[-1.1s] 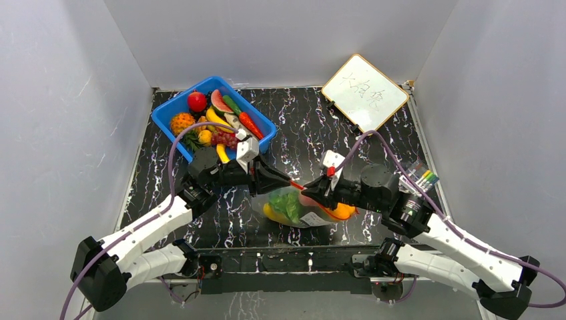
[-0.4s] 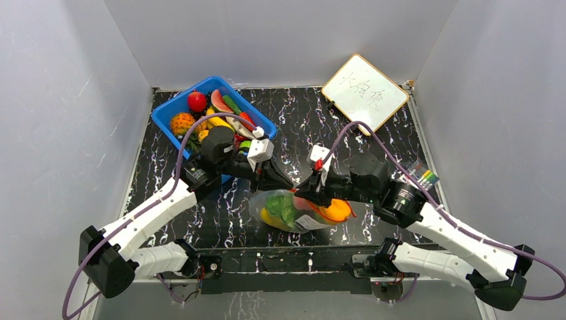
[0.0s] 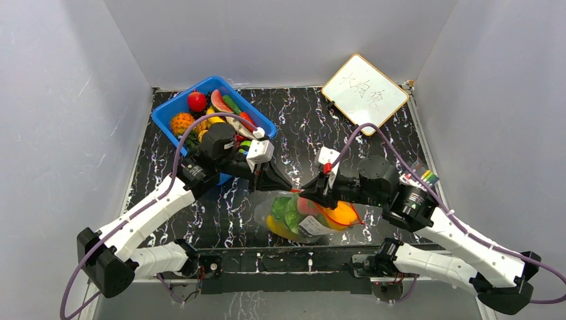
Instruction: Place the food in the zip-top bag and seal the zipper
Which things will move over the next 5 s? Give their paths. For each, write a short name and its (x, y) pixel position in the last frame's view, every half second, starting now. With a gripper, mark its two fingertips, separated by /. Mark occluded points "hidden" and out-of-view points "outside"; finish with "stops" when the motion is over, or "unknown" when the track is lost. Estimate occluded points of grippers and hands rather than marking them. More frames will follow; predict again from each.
clear zip-top bag of food: (305, 217) (302, 215) (301, 213) (305, 209) (304, 204) (302, 205) (293, 208) (281, 206) (280, 208) (272, 202) (258, 199)
robot's left gripper: (291, 188)/(291, 188) (293, 183)/(288, 198) (290, 188)/(290, 188) (276, 171)/(276, 171) (269, 163)/(269, 163) (263, 156)/(263, 164) (279, 171)/(275, 187) (279, 187)/(279, 187) (279, 190)/(279, 190) (271, 183)/(271, 183) (272, 188)/(272, 188)
robot's right gripper: (301, 192)/(301, 191) (298, 195)/(298, 194) (296, 192)/(296, 191) (312, 192)/(312, 191) (315, 186)/(315, 185) (314, 191)/(314, 190) (292, 189)/(293, 188) (288, 188)/(288, 187) (300, 189)/(300, 188) (317, 188)/(317, 188) (297, 190)/(301, 180)

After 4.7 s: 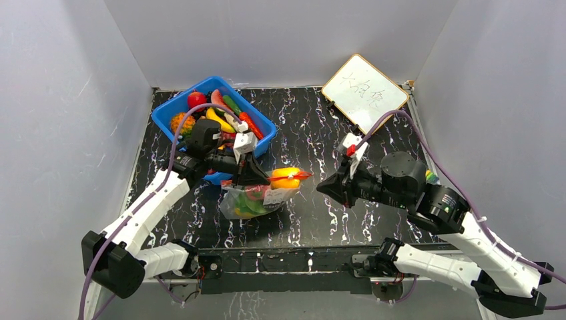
clear zip-top bag of food: (261, 194) (257, 202) (260, 207) (264, 209) (265, 211) (269, 207) (273, 202) (282, 200) (297, 199) (310, 198) (317, 194)
robot's left gripper: (271, 183)/(271, 183) (272, 188)/(272, 188) (272, 190)/(272, 190) (272, 191)/(272, 191) (271, 192)/(271, 192) (271, 189)/(271, 189) (266, 177)/(266, 177) (268, 177)/(268, 177) (266, 159)/(267, 182) (254, 148)/(267, 166) (243, 146)/(261, 157)
robot's right gripper: (316, 188)/(316, 188) (296, 190)/(300, 180) (293, 194)/(295, 191) (291, 194)/(295, 185) (287, 194)/(288, 192) (290, 194)/(290, 193) (304, 189)/(305, 188) (314, 183)/(315, 182) (326, 177)/(327, 177) (345, 167)/(346, 167) (344, 161)/(366, 161)

